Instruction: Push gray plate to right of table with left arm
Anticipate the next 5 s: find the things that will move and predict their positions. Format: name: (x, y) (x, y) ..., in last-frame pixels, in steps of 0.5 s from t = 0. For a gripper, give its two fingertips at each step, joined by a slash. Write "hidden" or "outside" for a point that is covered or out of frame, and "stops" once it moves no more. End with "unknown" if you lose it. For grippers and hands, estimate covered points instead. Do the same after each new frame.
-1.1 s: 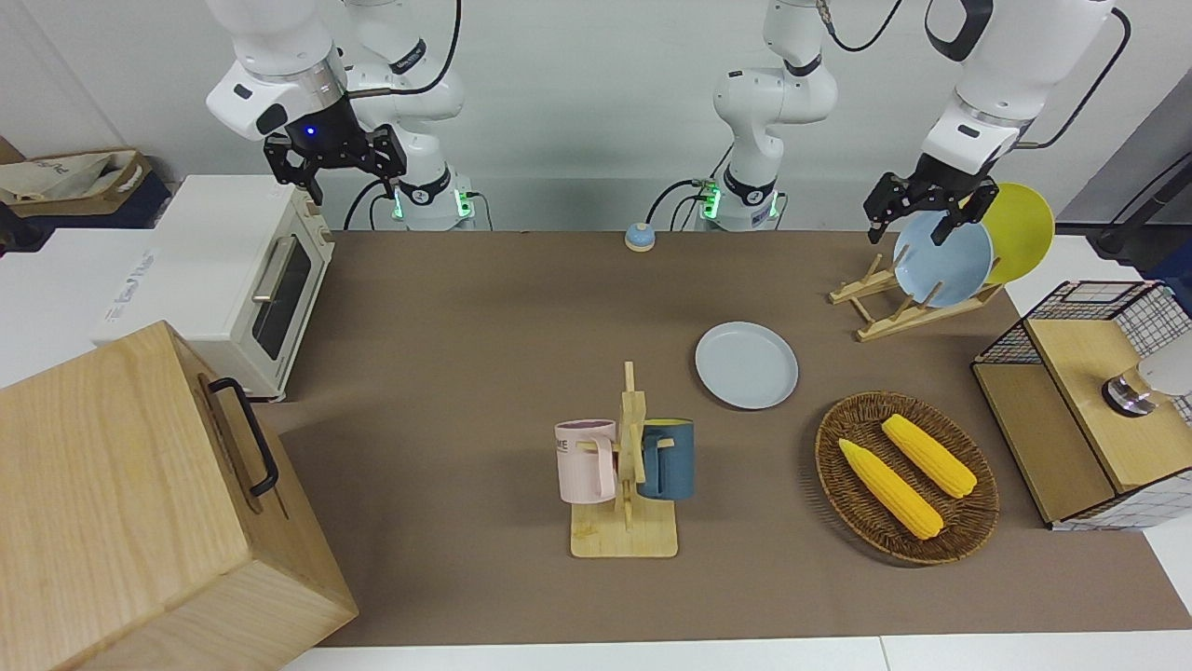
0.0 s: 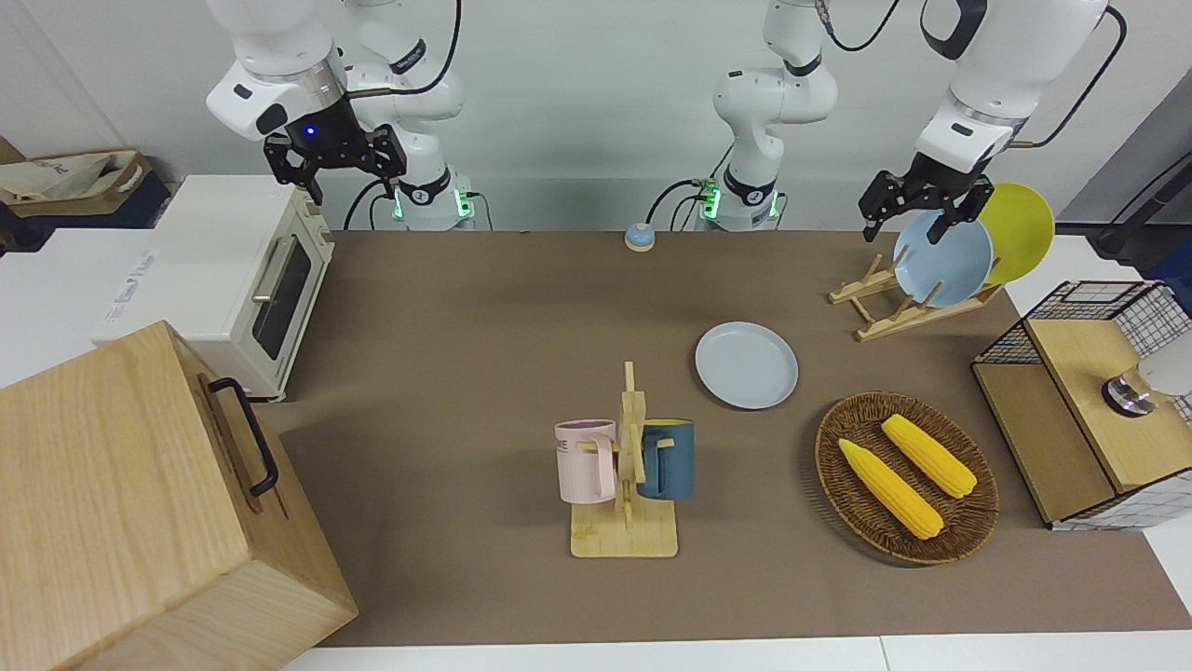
robot's left gripper: (869, 238)/(928, 239) (865, 235)/(924, 236) (859, 237)/(917, 237) (841, 249)/(897, 248) (822, 267)/(877, 265) (808, 293)/(860, 291) (784, 316)/(832, 312) (774, 339)/(820, 335) (767, 349)/(812, 345) (763, 350)/(807, 347) (778, 353)/(788, 353)

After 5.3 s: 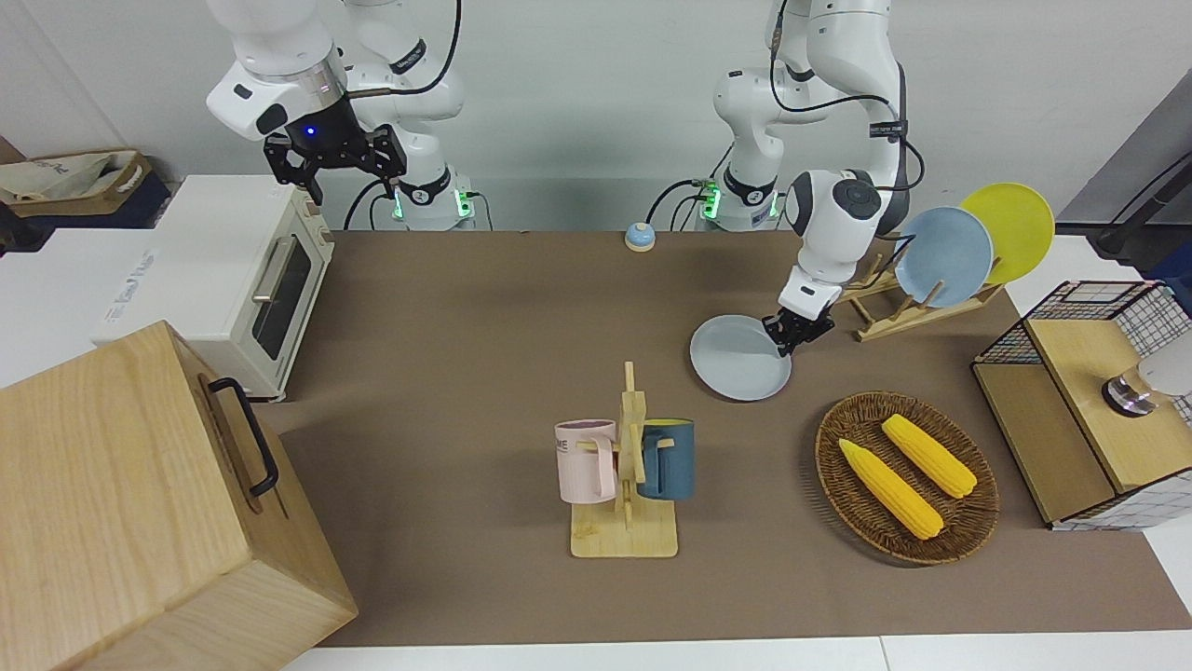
gray plate: (739, 358) (716, 355) (674, 350) (616, 345) (556, 342) (518, 340) stops
robot's left gripper: (783, 354)/(784, 354) (766, 353)/(766, 353) (720, 346)/(720, 346) (656, 340)/(657, 340) (597, 337)/(597, 337) (560, 333)/(560, 333) (553, 331)/(570, 329) (542, 329)/(588, 324) (591, 316)/(639, 313) (644, 293)/(694, 292) (715, 273)/(769, 273)

